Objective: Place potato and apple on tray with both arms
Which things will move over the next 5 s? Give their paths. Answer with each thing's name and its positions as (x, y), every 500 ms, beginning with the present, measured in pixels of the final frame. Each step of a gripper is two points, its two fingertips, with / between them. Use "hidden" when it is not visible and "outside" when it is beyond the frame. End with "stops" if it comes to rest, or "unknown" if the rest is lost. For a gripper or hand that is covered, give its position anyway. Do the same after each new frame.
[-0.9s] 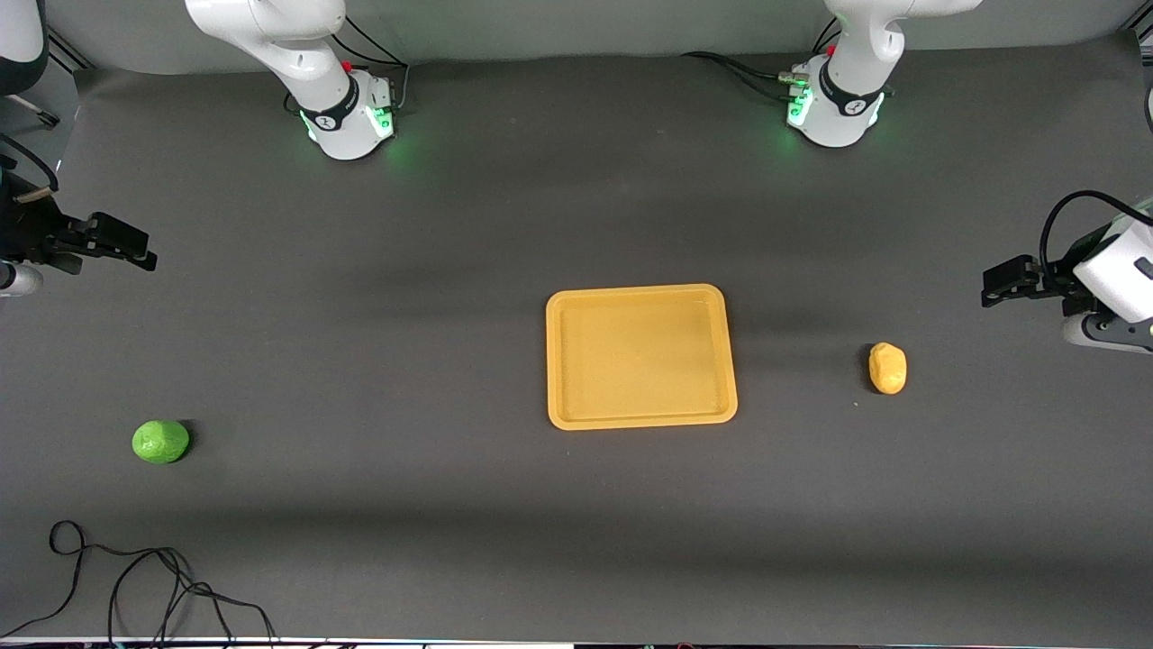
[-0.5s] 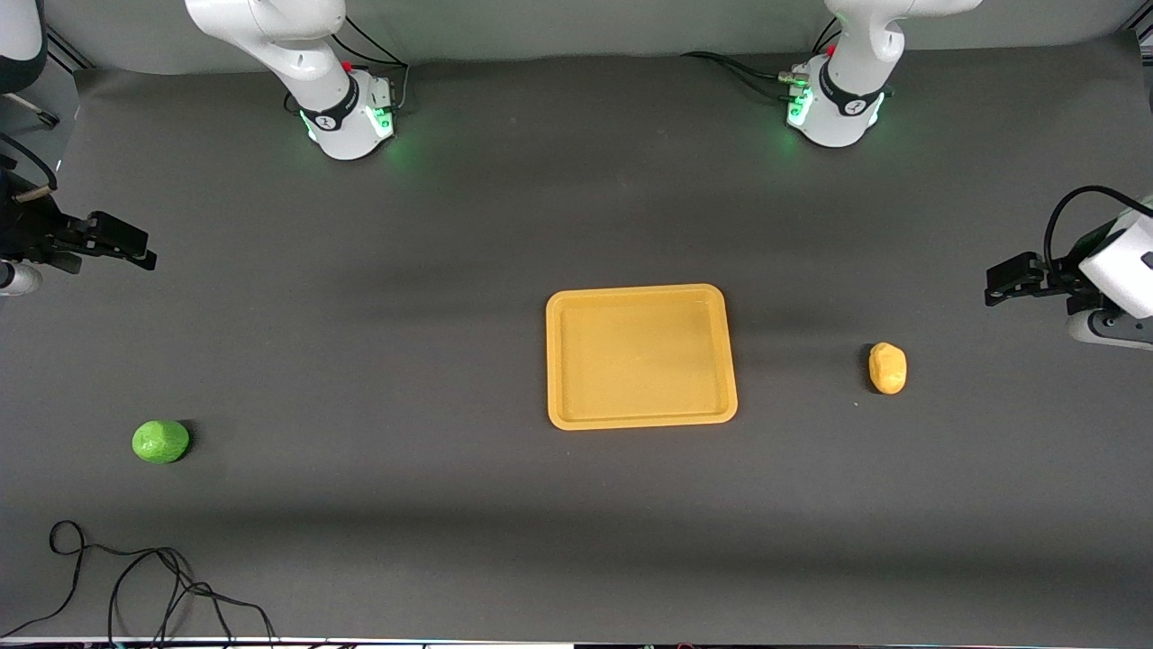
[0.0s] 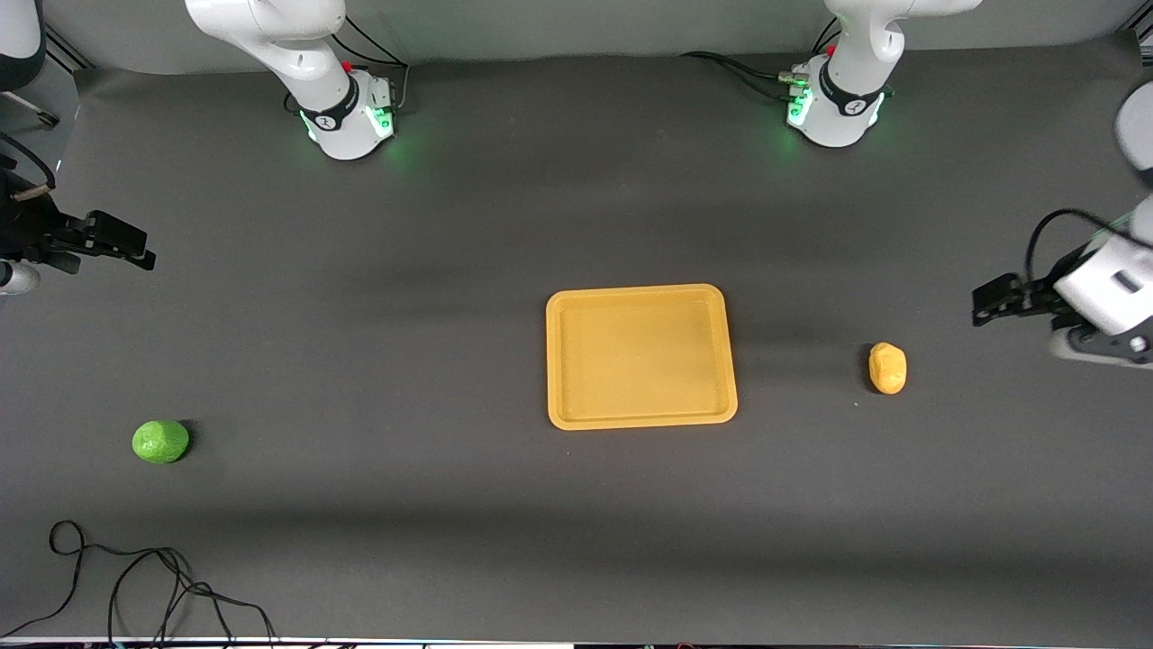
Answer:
yellow potato: (886, 368) (886, 368) (886, 368) (881, 368) (812, 359) hidden hidden (703, 344) stops
green apple: (160, 440) (160, 440) (160, 440) (160, 440) (160, 440) (160, 440) (162, 440) (161, 441) (113, 435) (38, 362) (64, 306)
robot's left gripper: (978, 319)/(1051, 327) (894, 344)/(951, 352) (859, 363)/(908, 371) (861, 370)/(900, 376) (839, 377)/(869, 379) (710, 345)/(738, 344) (697, 345)/(724, 345) (690, 351)/(726, 349) (733, 358)/(789, 355) (934, 324)/(1008, 335) (996, 300)/(1076, 310)
robot's right gripper: (81, 267)/(149, 263) (87, 268)/(154, 265) (45, 302)/(110, 300) outside/(26, 364) (18, 418)/(77, 410) (100, 441)/(149, 437) (135, 442)/(180, 440) (151, 444)/(184, 441) (111, 447)/(146, 441) (19, 361)/(64, 352) (38, 306)/(83, 298)

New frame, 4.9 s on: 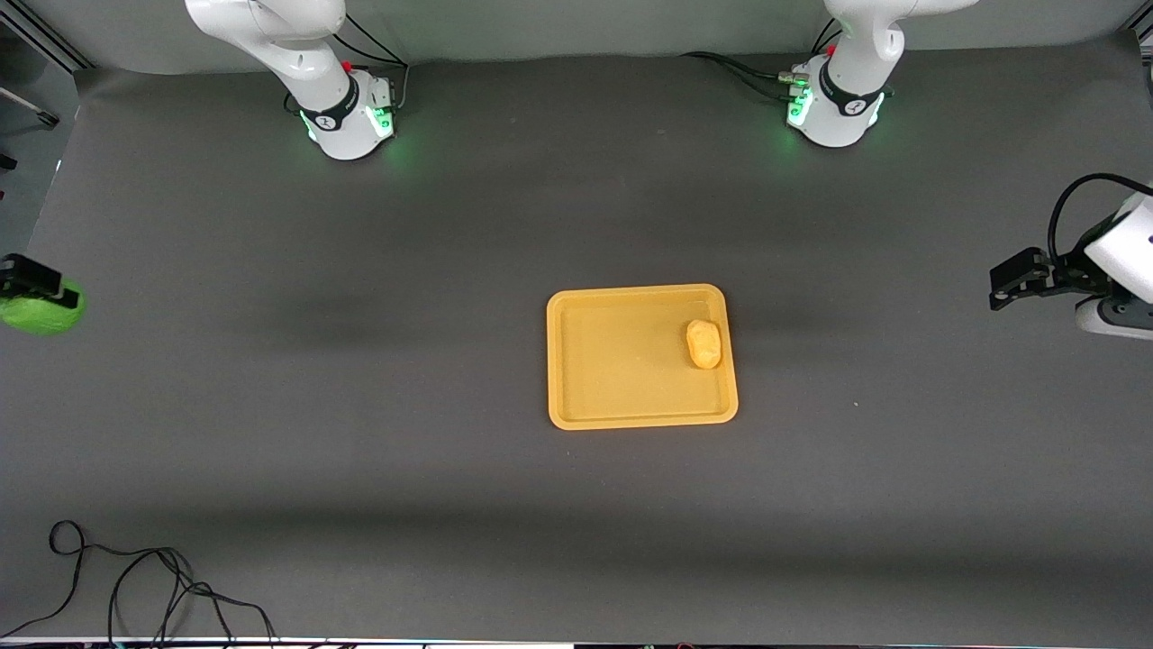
green apple: (41, 306) (210, 301) (379, 296) (575, 292) (624, 331) (627, 352) stops
robot's left gripper: (996, 303)/(1076, 312) (992, 294)/(1072, 303) (993, 293)/(1074, 302) (995, 288)/(1076, 298) (995, 288)/(1076, 298) (994, 288)/(1075, 297) (993, 285)/(1073, 294) (994, 285)/(1074, 294) (994, 285)/(1075, 294) (996, 276)/(1078, 286) (986, 272)/(1065, 282)
robot's right gripper: (29, 309)/(75, 301) (92, 304)/(137, 297) (304, 301)/(352, 297) (552, 287)/(597, 291) (612, 331)/(649, 334) (612, 352)/(647, 355) (604, 338)/(657, 345) (515, 267)/(580, 280) (289, 267)/(355, 277) (101, 263)/(166, 267) (88, 263)/(153, 266)

